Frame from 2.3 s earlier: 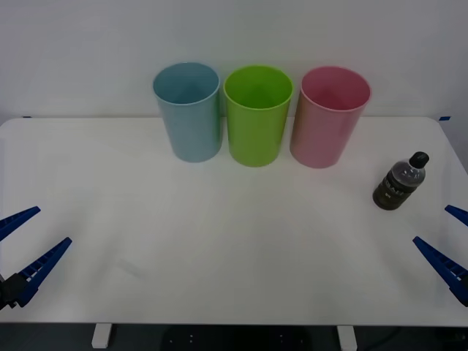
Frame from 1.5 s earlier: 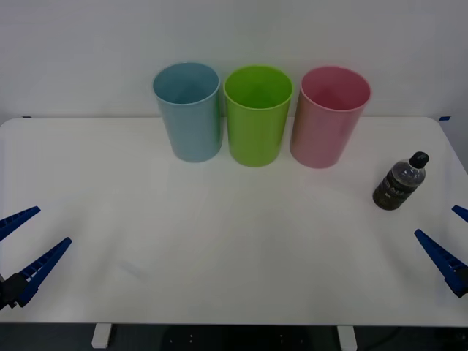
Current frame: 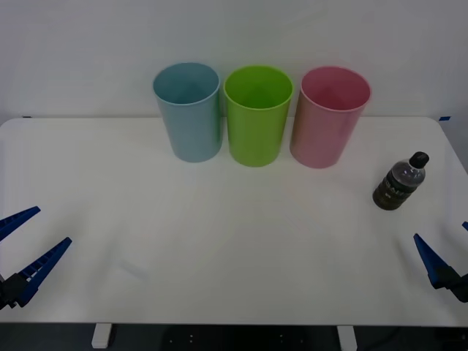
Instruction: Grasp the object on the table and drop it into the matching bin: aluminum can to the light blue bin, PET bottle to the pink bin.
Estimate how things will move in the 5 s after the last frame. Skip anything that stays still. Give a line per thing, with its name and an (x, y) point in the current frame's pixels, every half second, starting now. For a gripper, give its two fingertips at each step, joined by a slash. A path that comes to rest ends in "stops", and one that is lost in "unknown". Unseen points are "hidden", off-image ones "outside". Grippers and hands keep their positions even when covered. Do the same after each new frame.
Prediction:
PET bottle with dark drink and black cap: (400, 182) (400, 182) (400, 182) (400, 182) (400, 182) (400, 182) (398, 183) (399, 184) (408, 183) (418, 172) (426, 147)
robot's right gripper: (420, 237)/(464, 226) (408, 225)/(451, 216) (398, 214)/(438, 205) (385, 202)/(423, 194) (374, 191)/(411, 183) (369, 186)/(406, 178) (376, 185)/(397, 180) (382, 181)/(390, 179) (392, 181)/(400, 180) (396, 172)/(404, 171) (401, 145)/(408, 144)

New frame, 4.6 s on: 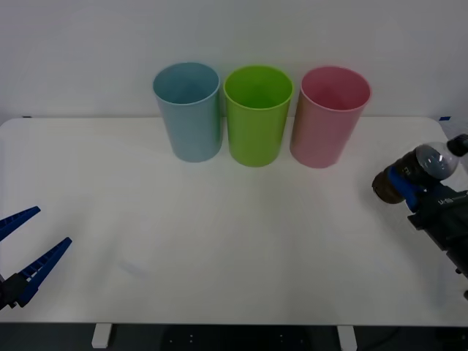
PET bottle with dark drink and black cap: (420, 170) (427, 141) (422, 102) (417, 62) (395, 45) (371, 34) (357, 33) (345, 63) (334, 97) (325, 119) (325, 119)
robot's right gripper: (397, 167)/(405, 166) (403, 138)/(409, 137) (410, 93)/(416, 92) (394, 61)/(401, 59) (371, 48)/(378, 46) (350, 39)/(358, 38) (338, 40)/(345, 38) (327, 41)/(353, 32) (326, 42)/(360, 30) (340, 51)/(375, 38) (365, 80)/(401, 63)

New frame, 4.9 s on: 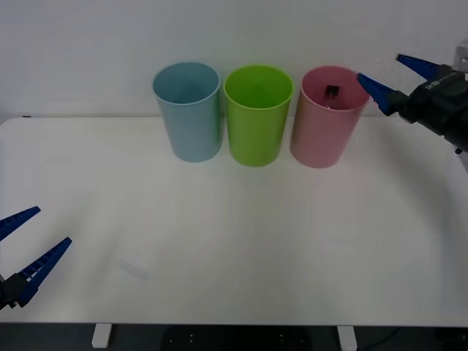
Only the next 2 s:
robot's right gripper: (362, 75)/(397, 58) (382, 117)/(418, 96) (396, 169)/(432, 141) (404, 219)/(440, 183) (404, 246)/(436, 208)

